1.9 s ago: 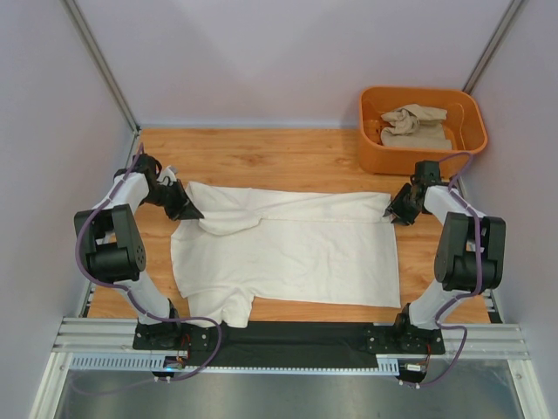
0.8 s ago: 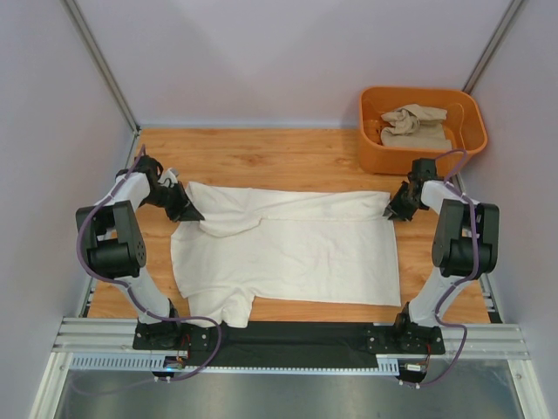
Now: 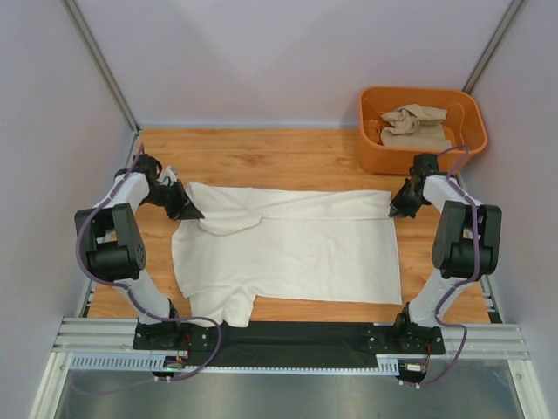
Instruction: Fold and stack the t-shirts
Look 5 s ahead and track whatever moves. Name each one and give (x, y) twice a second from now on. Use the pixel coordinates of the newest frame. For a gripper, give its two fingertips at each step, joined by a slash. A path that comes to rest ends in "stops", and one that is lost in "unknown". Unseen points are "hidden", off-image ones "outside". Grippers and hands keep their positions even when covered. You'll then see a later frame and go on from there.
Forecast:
white t-shirt: (282, 249) (282, 247) (282, 236) (282, 237) (282, 243) stops
robot's left gripper: (203, 217)/(203, 217) (202, 197)/(202, 197) (203, 147)/(203, 147) (208, 158)/(208, 158) (208, 178)/(208, 178) (209, 205)/(209, 205) (206, 210)/(206, 210) (193, 220)/(205, 210) (186, 191)/(198, 183) (187, 184)/(197, 177) (187, 190)/(197, 184)
robot's right gripper: (391, 215)/(391, 215) (389, 195)/(389, 195) (388, 168)/(388, 168) (392, 169)/(392, 169) (394, 179)/(394, 179) (395, 196)/(395, 196) (395, 203)/(395, 203) (395, 210)/(406, 217) (387, 183)/(402, 190) (384, 180)/(397, 185) (384, 185)/(397, 191)

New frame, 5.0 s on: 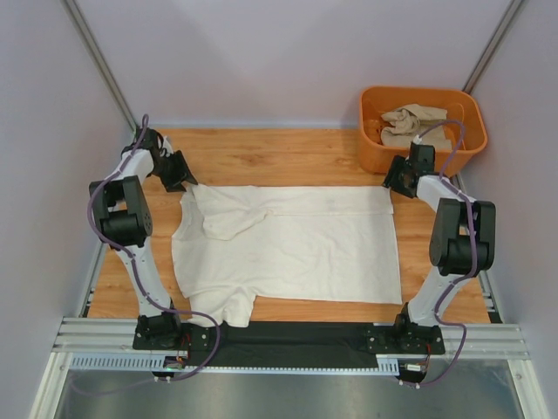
robot's left gripper: (187, 190)/(197, 183) (193, 189)/(193, 189) (191, 185)/(191, 185) (174, 193)/(194, 180) (188, 218)/(207, 205) (203, 224)/(214, 215) (213, 204)/(213, 204) (214, 195)/(214, 195) (211, 192)/(211, 191) (193, 200)/(205, 190) (198, 214)/(207, 206)
robot's right gripper: (384, 184)/(397, 190) (384, 187)/(395, 193) (384, 194)/(387, 197) (382, 192)/(390, 202) (358, 192)/(374, 202) (268, 220)/(276, 224) (242, 222)/(252, 228) (236, 223)/(241, 228) (231, 206)/(236, 211) (239, 189)/(245, 198) (242, 211)/(250, 213)

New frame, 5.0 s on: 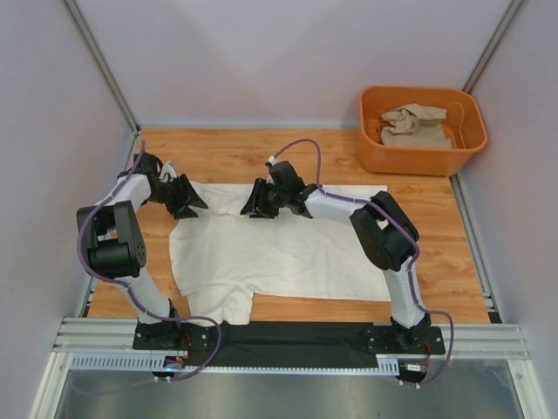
robot's left gripper: (198, 215)/(207, 207) (198, 212)/(207, 204) (197, 213)/(208, 204) (200, 212)/(209, 203) (203, 209)/(210, 202) (207, 206)/(207, 206) (204, 216)/(204, 216) (210, 235)/(210, 235) (218, 248)/(218, 248) (213, 253)/(220, 246) (217, 224)/(220, 222)
robot's right gripper: (243, 212)/(250, 215) (241, 214)/(249, 217) (243, 212)/(243, 212) (241, 209)/(241, 209) (238, 208)/(238, 208) (242, 211)/(242, 211) (252, 221)/(252, 221) (256, 227)/(256, 227) (259, 227)/(259, 227) (268, 228)/(272, 229) (273, 228)/(275, 228)

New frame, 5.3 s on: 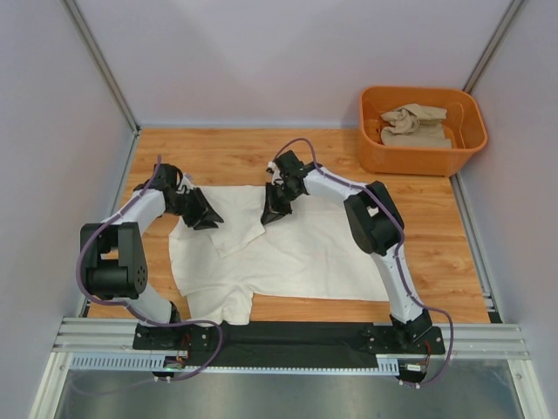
robot's left gripper: (218, 225)/(223, 221) (229, 223)/(242, 217) (233, 224)/(241, 221) (236, 228)/(243, 224) (236, 229)/(243, 225) (235, 231)/(242, 228) (234, 226)/(238, 224) (234, 226)/(238, 224) (228, 224)/(232, 221) (229, 234)/(232, 232) (228, 234)/(231, 232)
robot's right gripper: (262, 224)/(262, 224) (242, 211)/(243, 213) (257, 219)/(263, 223) (258, 224)/(264, 227) (253, 226)/(258, 228) (249, 225)/(254, 227) (253, 228)/(254, 229) (255, 231)/(256, 231) (261, 226)/(261, 226) (268, 225)/(268, 225) (271, 224)/(271, 224)

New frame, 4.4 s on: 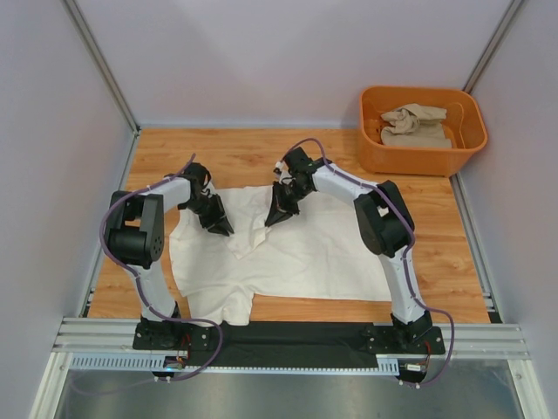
robot's left gripper: (229, 234)/(233, 232) (228, 234)/(231, 232) (228, 234)/(231, 233) (217, 221)/(227, 216) (192, 195)/(206, 185) (193, 194)/(199, 190) (187, 185)/(187, 185) (178, 195)/(191, 184) (204, 219)/(214, 212) (228, 238)/(237, 231) (218, 244)/(231, 236)
robot's right gripper: (267, 225)/(267, 225) (271, 224)/(271, 224) (280, 230)/(280, 230) (287, 233)/(292, 234) (267, 191)/(280, 197) (275, 191)/(285, 197) (293, 198)/(295, 199) (295, 196)/(300, 198) (285, 196)/(293, 197) (259, 218)/(260, 218) (268, 234)/(270, 234)

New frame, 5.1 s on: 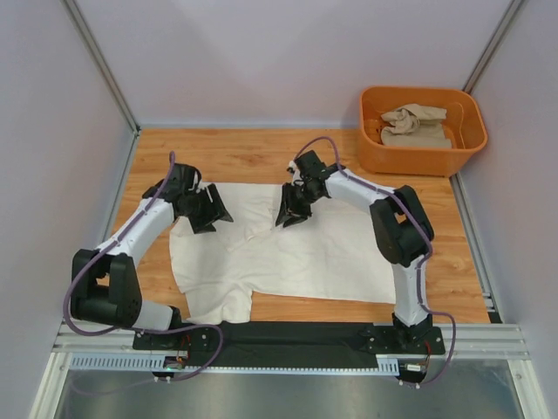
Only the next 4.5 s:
white t-shirt: (279, 244) (279, 244) (254, 235) (249, 220) stops
robot's left gripper: (216, 229)/(232, 220) (216, 206)/(235, 197) (193, 197)/(211, 186) (194, 185)/(209, 173) (188, 185)/(204, 173) (201, 206)/(215, 197) stops
robot's right gripper: (278, 223)/(284, 225) (346, 204)/(366, 210) (338, 203)/(360, 207) (325, 176)/(345, 179) (331, 175)/(352, 177) (341, 170)/(351, 175) (335, 169)/(345, 174) (339, 175)/(342, 176) (342, 177)/(342, 177) (344, 180)/(344, 180)

